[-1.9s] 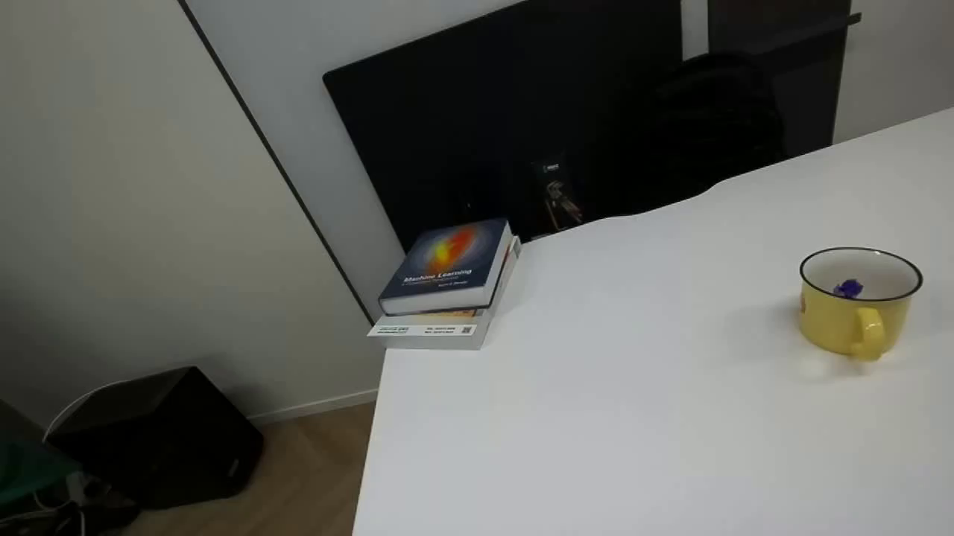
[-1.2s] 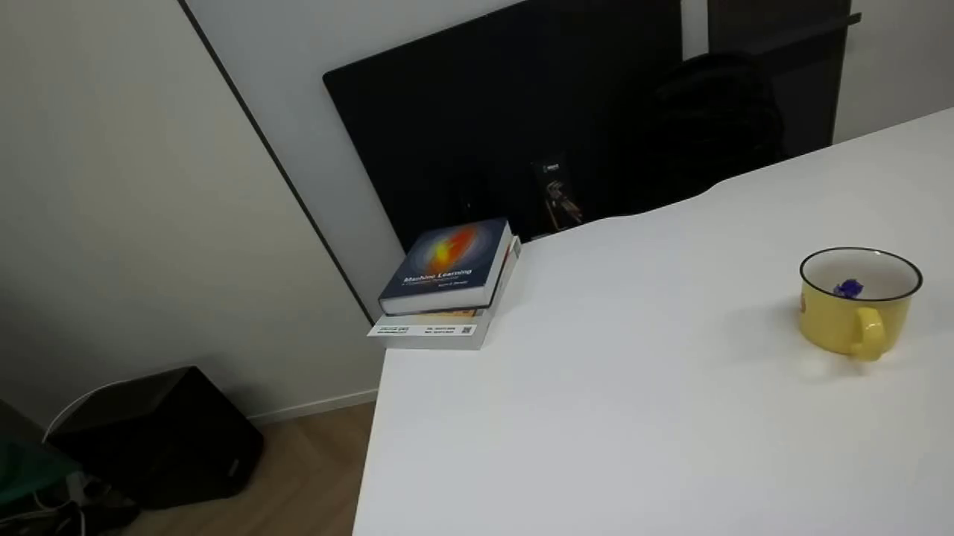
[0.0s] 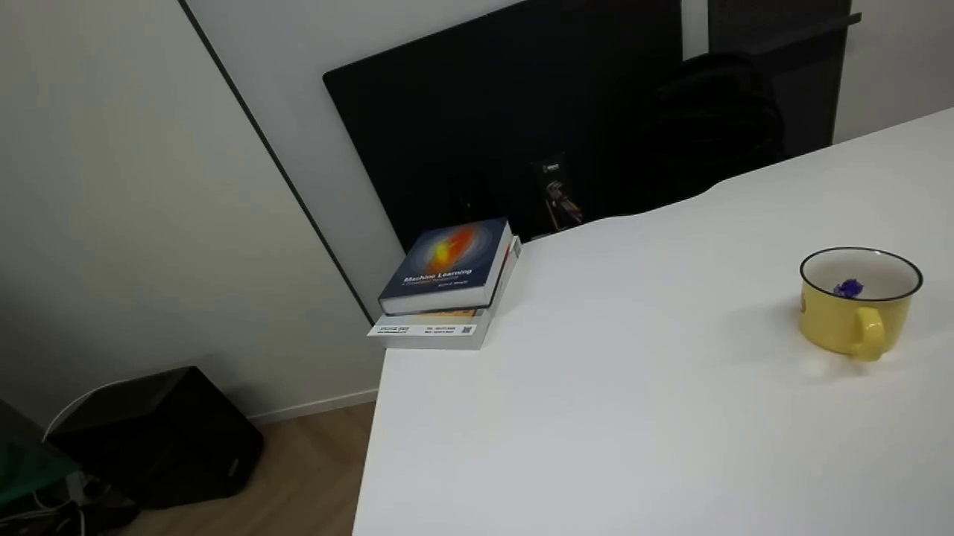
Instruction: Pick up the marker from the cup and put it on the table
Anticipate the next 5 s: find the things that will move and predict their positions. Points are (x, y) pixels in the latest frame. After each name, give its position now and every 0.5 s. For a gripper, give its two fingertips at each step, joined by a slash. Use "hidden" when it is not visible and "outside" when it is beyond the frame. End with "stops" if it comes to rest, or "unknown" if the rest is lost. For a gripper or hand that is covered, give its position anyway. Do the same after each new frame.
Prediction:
gripper: outside outside outside (896, 245)/(897, 339) (897, 258)/(892, 349) (907, 259)/(907, 351) (949, 225)/outside outside (925, 188)/(939, 269) (875, 198)/(887, 274) (846, 215)/(854, 288)

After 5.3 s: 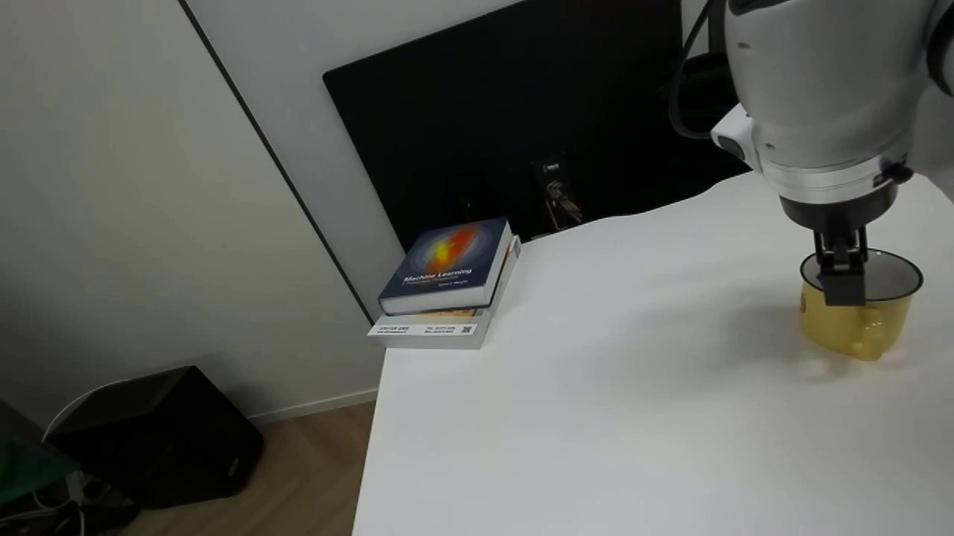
white marker with blue cap: hidden hidden hidden (862, 310) hidden hidden hidden (865, 295) (865, 271) (855, 223) (803, 197)
gripper: (840, 221)/(845, 292) (823, 223)/(828, 295) (817, 225)/(820, 297) (826, 232)/(826, 304) (833, 236)/(833, 310) (841, 239)/(841, 312) (847, 261)/(847, 299) (850, 268)/(850, 284) (848, 248)/(846, 264) (843, 202)/(842, 218) (791, 168)/(789, 184)

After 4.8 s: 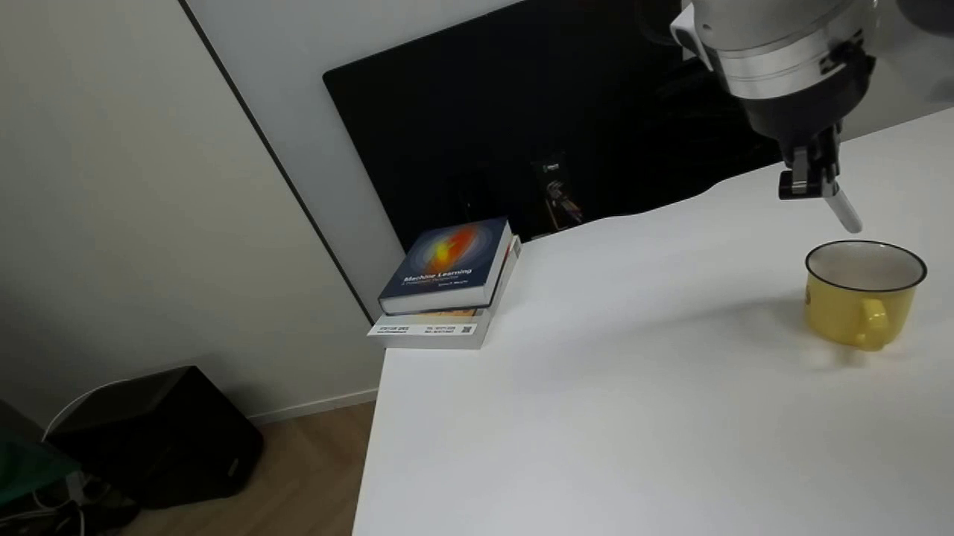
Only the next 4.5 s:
white marker with blue cap: (835, 198) (754, 198) (666, 240) hidden hidden hidden hidden (514, 368) stops
gripper: (821, 175)/(819, 191) (739, 178)/(739, 195) (651, 217)/(654, 234) (586, 287)/(590, 303) (572, 345)/(576, 361) (567, 343)/(578, 390) (604, 298)/(601, 370) (680, 251)/(649, 317) (745, 261)/(685, 314) (740, 294)/(659, 319)

